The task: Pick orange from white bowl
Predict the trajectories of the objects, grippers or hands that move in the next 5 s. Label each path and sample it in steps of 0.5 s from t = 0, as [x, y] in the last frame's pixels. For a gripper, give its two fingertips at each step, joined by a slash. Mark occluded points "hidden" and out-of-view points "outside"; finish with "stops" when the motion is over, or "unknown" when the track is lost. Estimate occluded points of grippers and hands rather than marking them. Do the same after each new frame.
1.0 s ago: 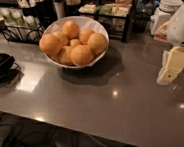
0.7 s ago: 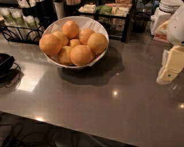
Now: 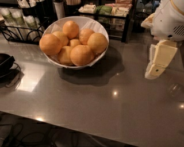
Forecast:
robot gripper: [148, 77]/[142, 25] [136, 70]/[133, 22] [124, 63]/[123, 20] [120, 62]/[122, 19] [111, 58]/[117, 16] [104, 54]/[112, 13] [103, 54]/[111, 13] [101, 54]/[110, 14] [101, 54]/[110, 17] [100, 52]/[108, 23] [100, 51]/[107, 26]

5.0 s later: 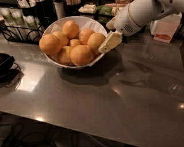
robot gripper: [100, 51]/[107, 26] [99, 53]/[107, 24] [97, 52]/[105, 25] [95, 52]/[102, 27] [95, 51]/[100, 29] [95, 52]/[100, 31] [95, 53]/[99, 32] [95, 54]/[99, 34] [95, 53]/[100, 34] [95, 53]/[100, 34] [96, 51]/[101, 31]

